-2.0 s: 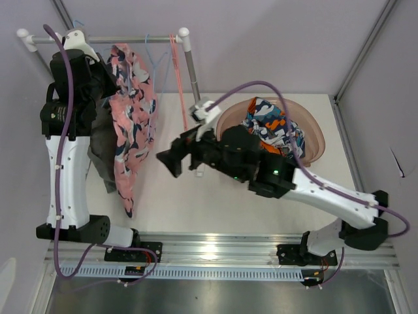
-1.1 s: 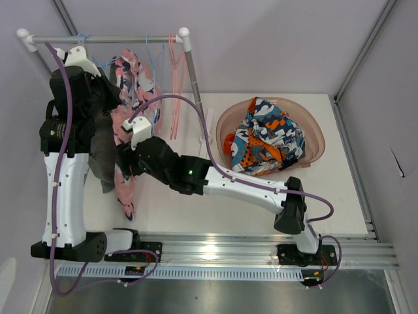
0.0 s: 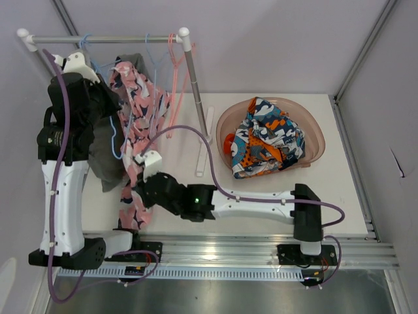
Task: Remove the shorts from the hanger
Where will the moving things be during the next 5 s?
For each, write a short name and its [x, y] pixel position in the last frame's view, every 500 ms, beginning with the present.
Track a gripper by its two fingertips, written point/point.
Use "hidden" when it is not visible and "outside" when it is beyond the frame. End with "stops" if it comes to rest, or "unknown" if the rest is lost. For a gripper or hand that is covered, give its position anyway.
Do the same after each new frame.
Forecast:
pink patterned shorts: [139, 141] [136, 149] [142, 154] [148, 161] [168, 163] [246, 129] [261, 118] [257, 139] [252, 152] [249, 162] [248, 167]
grey shorts: [114, 124] [118, 115] [118, 113] [119, 113] [122, 114] [123, 114] [123, 114] [123, 115] stops
blue wire hanger: [110, 98] [108, 134] [118, 148] [125, 158] [113, 146] [118, 149] [119, 149] [118, 132] [120, 104] [131, 89] [135, 90]
translucent pink basin: [270, 134] [270, 134] [270, 134] [270, 134] [270, 134] [270, 134] [270, 134] [270, 134] [269, 136] [266, 139] [263, 142]
blue and orange patterned shorts: [266, 139] [266, 139] [266, 139] [266, 139] [266, 139] [266, 139] [266, 139] [266, 139] [265, 141] [261, 146] [258, 150]
robot's left gripper: [117, 95]/[117, 95] [110, 127]/[110, 127] [137, 156]/[137, 156] [122, 153]/[122, 153] [118, 145]/[118, 145] [120, 150]/[120, 150] [122, 151]/[122, 151] [123, 135]/[123, 135] [120, 96]/[120, 96] [139, 77]/[139, 77] [143, 78]/[143, 78]
robot's right gripper: [138, 187]/[138, 187] [147, 136]/[147, 136] [152, 135]/[152, 135] [163, 151]/[163, 151] [192, 151]/[192, 151] [266, 30]/[266, 30] [310, 11]/[310, 11] [279, 106]/[279, 106] [248, 134]/[265, 140] [238, 151]/[256, 154] [237, 153]/[256, 156]

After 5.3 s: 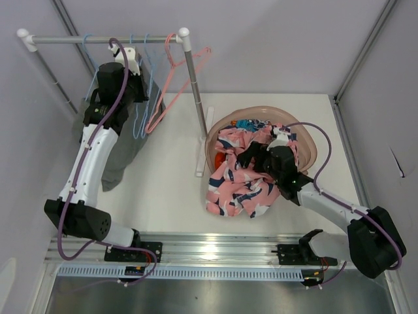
grey shorts: [121, 118] [123, 118] [124, 118] [124, 118] [126, 114] [125, 113] [122, 116] [122, 121] [117, 134] [110, 152] [112, 158]
blue wire hanger: [137, 90] [139, 89] [142, 87] [147, 85] [142, 88] [136, 87] stops
blue wire hanger: [106, 75] [106, 75] [106, 75] [106, 75] [107, 75] [101, 77] hidden hidden [81, 85] [76, 104] [79, 109]
robot's left gripper: [143, 86]/[146, 86] [119, 84]/[146, 83] [87, 82]/[117, 74] [89, 70]/[115, 64] [89, 82]/[107, 77] [100, 86]/[104, 85] [103, 86]/[103, 86] [106, 74]/[106, 74] [87, 84]/[87, 84] [83, 106]/[83, 106] [85, 111]/[85, 111]
robot's right gripper: [239, 156]/[257, 158] [243, 160]/[262, 162] [246, 163]/[265, 165] [255, 167]/[274, 169] [257, 168]/[276, 170] [257, 168]/[276, 170] [257, 168]/[276, 170] [250, 158]/[270, 155] [218, 155]/[239, 143] [128, 189]/[152, 167] [96, 180]/[123, 159]

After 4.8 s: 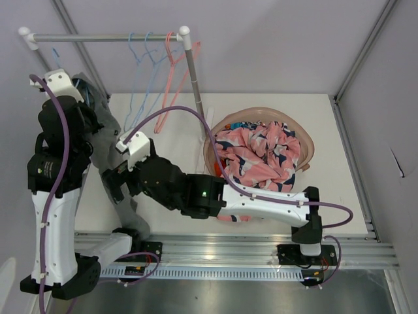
pink patterned shorts: [253, 170] [253, 170] [253, 170] [253, 170] [253, 170] [253, 170] [253, 170] [253, 170] [250, 171] [238, 174] [230, 180]
grey shorts: [111, 158] [112, 158] [120, 159] [132, 162] [134, 174] [153, 203] [209, 141] [249, 108] [247, 139] [230, 153] [226, 163]
blue wire hanger: [135, 87] [137, 85] [137, 83] [145, 85] [148, 83] [141, 80] [144, 79] [143, 79] [141, 84] [134, 85] [138, 80]
blue wire hanger: [78, 110] [81, 108] [86, 111] [99, 121] [89, 131] [88, 140] [98, 153] [106, 162] [102, 150] [98, 115] [107, 72]
translucent pink basin: [259, 146] [259, 146] [259, 146] [259, 146] [259, 146] [259, 146] [259, 146] [259, 146] [259, 146] [251, 147] [248, 157]
robot's left gripper: [85, 111]/[85, 111] [88, 110]/[88, 110] [91, 113]/[91, 113] [96, 117]/[96, 117] [84, 132]/[84, 132] [82, 137]/[82, 137] [98, 157]/[98, 157] [105, 164]/[105, 164] [102, 155]/[102, 155] [96, 110]/[96, 110] [108, 66]/[108, 66]
robot's right gripper: [104, 180]/[131, 159] [98, 184]/[119, 168] [124, 203]/[125, 203] [143, 216]/[143, 216] [124, 152]/[125, 152] [151, 198]/[151, 198] [210, 74]/[211, 74] [267, 35]/[268, 35] [276, 132]/[277, 132] [238, 161]/[261, 163] [226, 189]/[248, 187]

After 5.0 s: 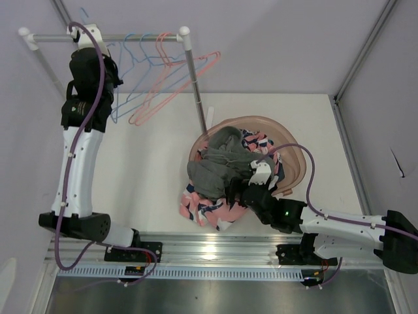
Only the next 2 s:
grey shorts: [226, 163] [231, 160] [232, 160] stops
blue wire hanger: [106, 72] [114, 72] [120, 82] [116, 85] [110, 81]
robot's left gripper: [107, 69]/[107, 69] [116, 69]/[116, 69] [111, 89]/[133, 85] [90, 93]/[119, 86] [103, 149]/[130, 145]
robot's right gripper: [226, 189]/[248, 187] [226, 192]/[248, 189] [231, 193]/[253, 190] [238, 185]/[261, 181] [277, 158]/[301, 156]

